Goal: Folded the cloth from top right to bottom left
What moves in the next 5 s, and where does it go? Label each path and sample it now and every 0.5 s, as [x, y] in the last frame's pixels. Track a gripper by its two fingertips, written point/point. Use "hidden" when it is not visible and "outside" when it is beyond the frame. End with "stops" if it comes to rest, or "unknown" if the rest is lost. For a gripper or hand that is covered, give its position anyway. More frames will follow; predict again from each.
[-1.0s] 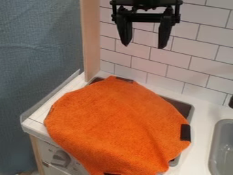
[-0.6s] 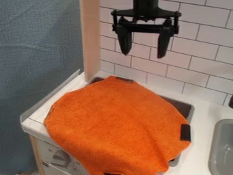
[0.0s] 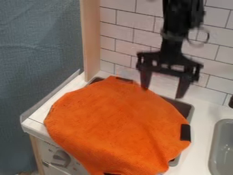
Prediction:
orange cloth: [118, 126] [118, 126] [118, 126] [118, 126] [118, 127] [121, 128] [132, 130] [127, 130] [117, 130] [115, 130] [113, 130]
black robot gripper: [145, 89]/[178, 98] [161, 118]/[192, 127] [169, 130]/[197, 140] [178, 134]/[202, 145] [183, 138]/[195, 144] [188, 138]/[196, 140] [201, 123]/[209, 124] [178, 103]/[185, 105] [139, 94]/[146, 96] [115, 103]/[121, 107] [103, 113]/[109, 117]

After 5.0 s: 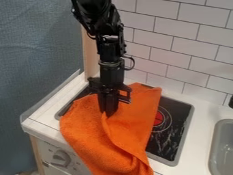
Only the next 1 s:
black robot gripper: [103, 113]/[109, 117] [95, 109]/[113, 117] [92, 89]/[117, 96]

